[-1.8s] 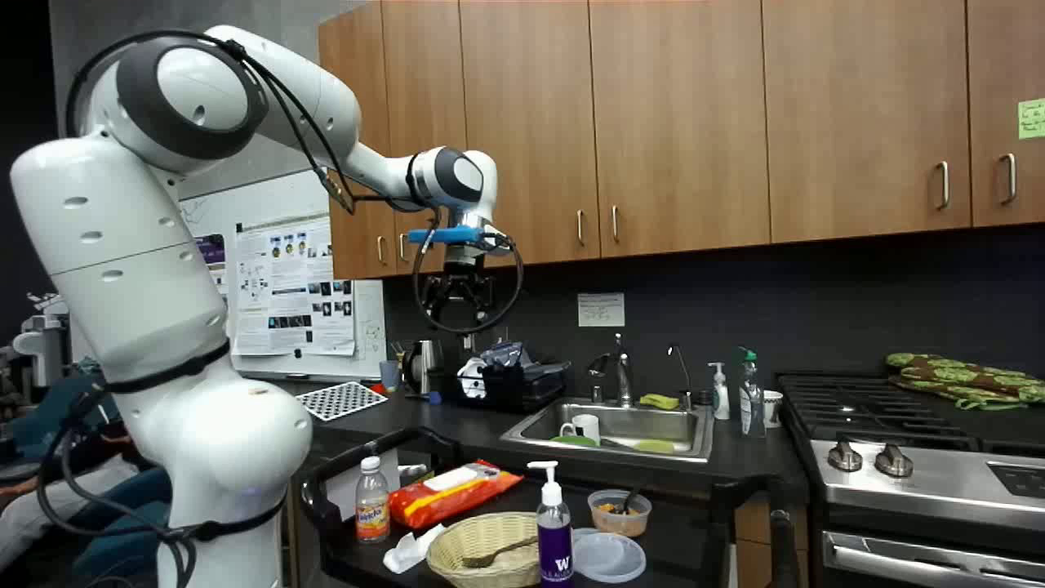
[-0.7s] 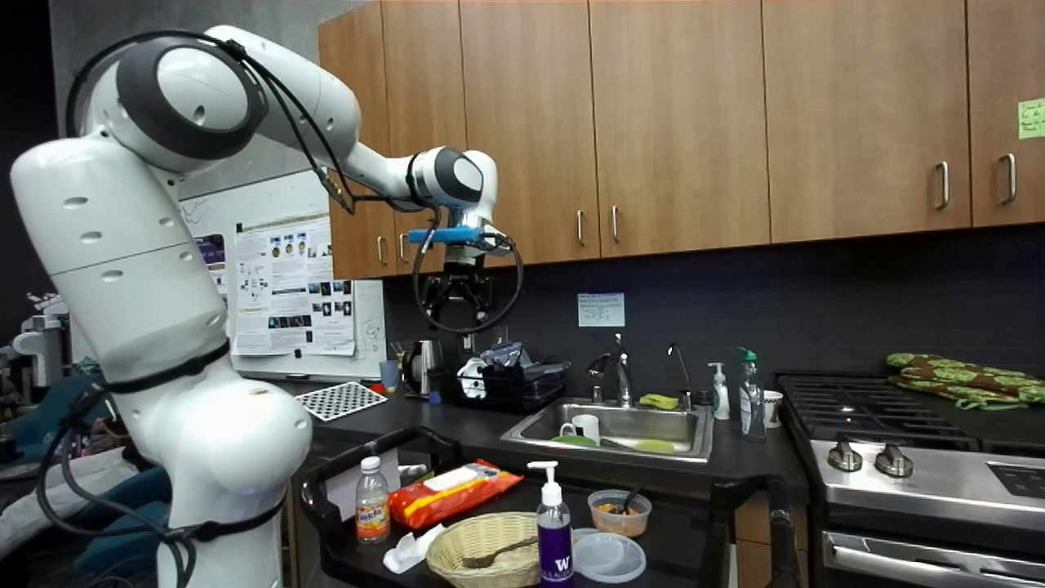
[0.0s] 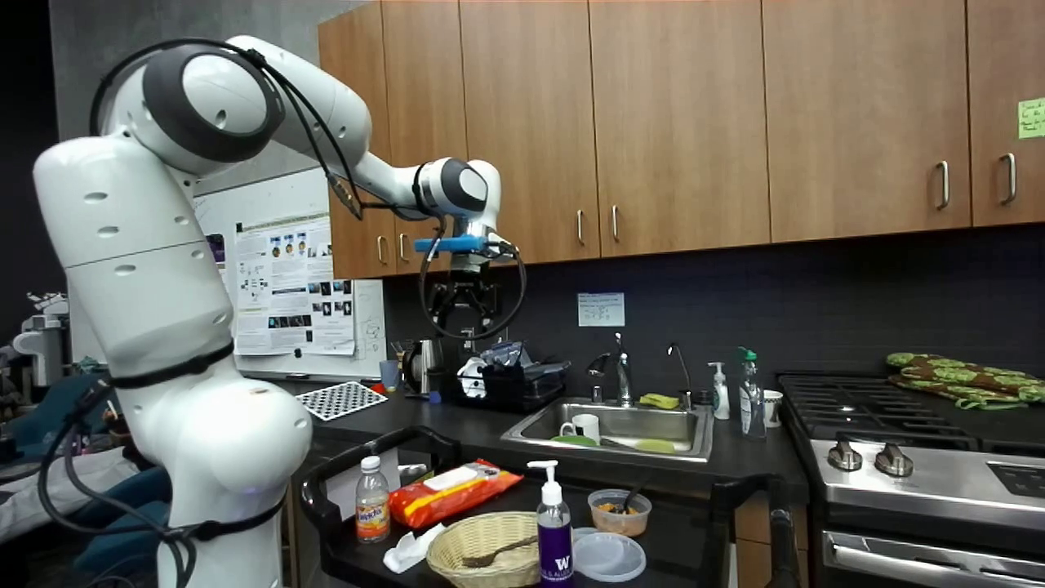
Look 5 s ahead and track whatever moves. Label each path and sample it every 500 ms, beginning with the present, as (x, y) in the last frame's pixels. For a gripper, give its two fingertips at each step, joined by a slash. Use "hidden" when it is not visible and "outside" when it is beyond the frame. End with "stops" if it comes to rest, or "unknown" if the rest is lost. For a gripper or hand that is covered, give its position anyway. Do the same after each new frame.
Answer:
gripper: (481, 342)/(443, 340) (505, 347)/(473, 346) (540, 345)/(517, 350) (551, 357)/(531, 361) (573, 385)/(544, 379) (589, 415)/(553, 406) (594, 440)/(559, 430) (614, 454)/(577, 443) (611, 479)/(575, 466) (606, 502)/(570, 488) (590, 510)/(560, 494)

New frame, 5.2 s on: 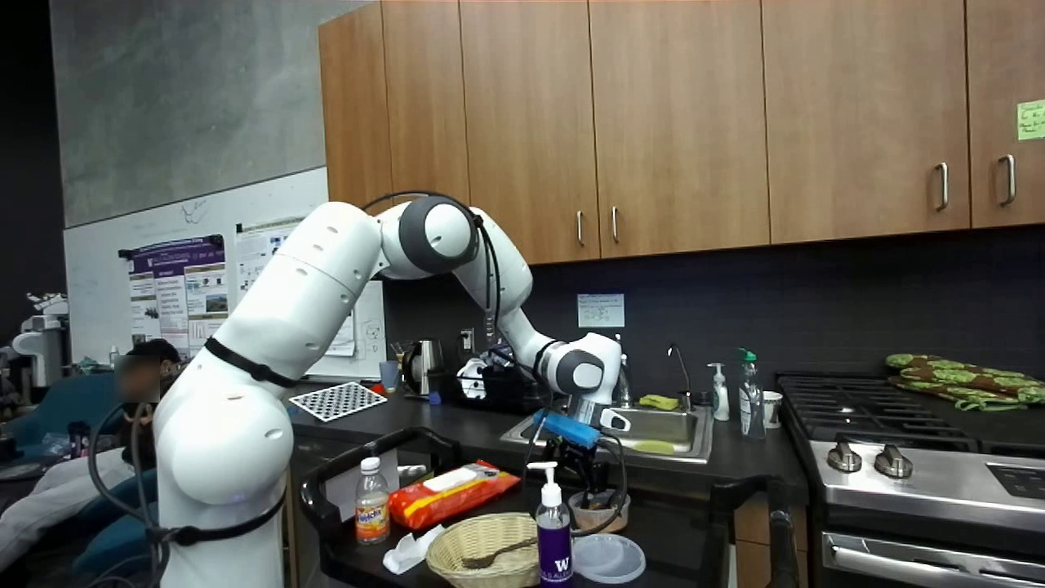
clear plastic food container: (599, 511) (577, 508) (544, 501) (508, 501) (488, 506) stops
black spoon: (612, 495) (590, 491) (557, 485) (523, 485) (503, 491) stops
gripper: (584, 509)/(551, 490) (562, 500)/(531, 480) (523, 492)/(494, 470) (491, 516)/(463, 490) (471, 522)/(442, 495) (470, 492)/(439, 470) (487, 453)/(459, 436) (491, 416)/(472, 407) (480, 409)/(468, 407) (491, 423)/(483, 424) (506, 437)/(500, 439)

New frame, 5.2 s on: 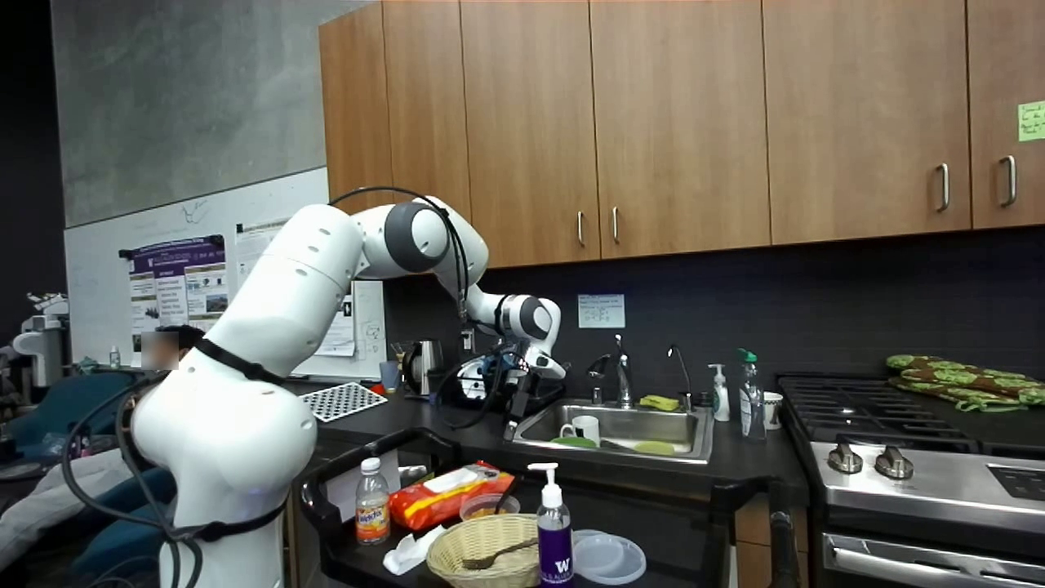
gripper: (507, 440)/(502, 443) (508, 444)/(506, 449) (519, 446)/(516, 453) (531, 451)/(526, 458) (530, 464)/(523, 472) (527, 476)/(520, 484) (527, 479)/(520, 488) (526, 482)/(518, 490) (523, 484)/(517, 492) stops

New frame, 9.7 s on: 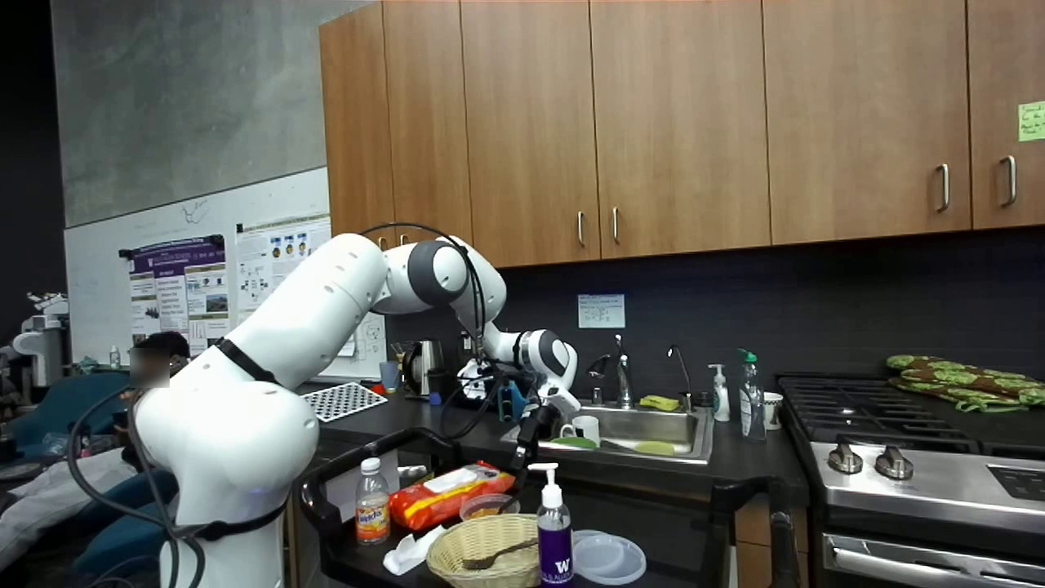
gripper: (516, 469)/(517, 487) (518, 474)/(520, 492) (521, 475)/(525, 494) (524, 476)/(528, 496) (522, 486)/(524, 498) (518, 487)/(521, 501) (514, 483)/(519, 502) (520, 485)/(526, 504) stops

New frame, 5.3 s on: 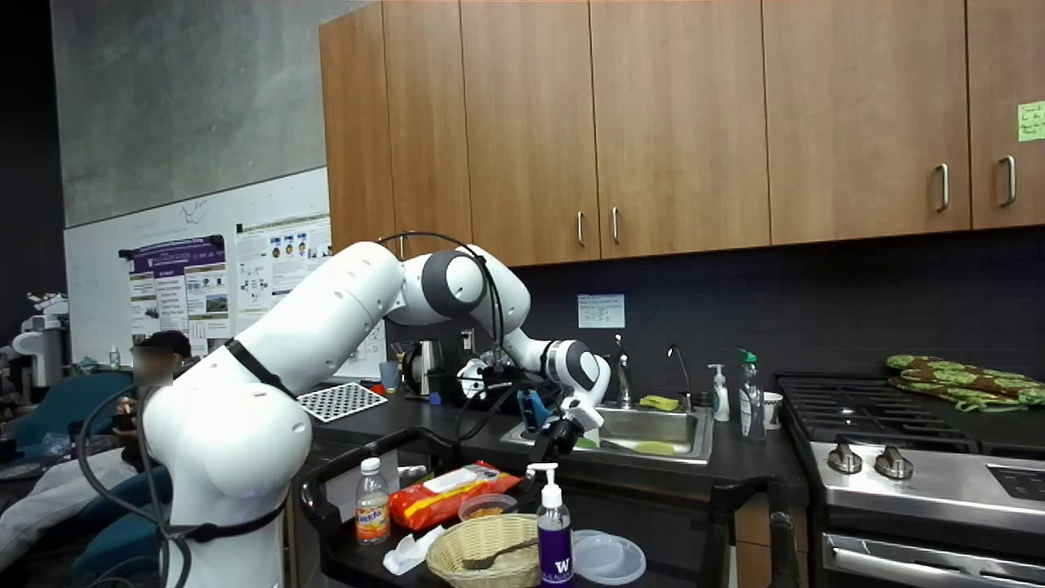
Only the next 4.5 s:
clear plastic food container: (488, 513) (487, 514) (487, 514) (488, 513) (492, 510) (496, 508) (503, 506) (511, 506) (508, 506) (501, 506)
gripper: (524, 490)/(528, 501) (520, 492)/(524, 503) (519, 501)/(520, 506) (519, 502)/(520, 505) (519, 500)/(519, 501) (526, 479)/(526, 479) (539, 475)/(540, 476) (550, 477)/(550, 477) (539, 481)/(539, 481) (521, 480)/(522, 480)

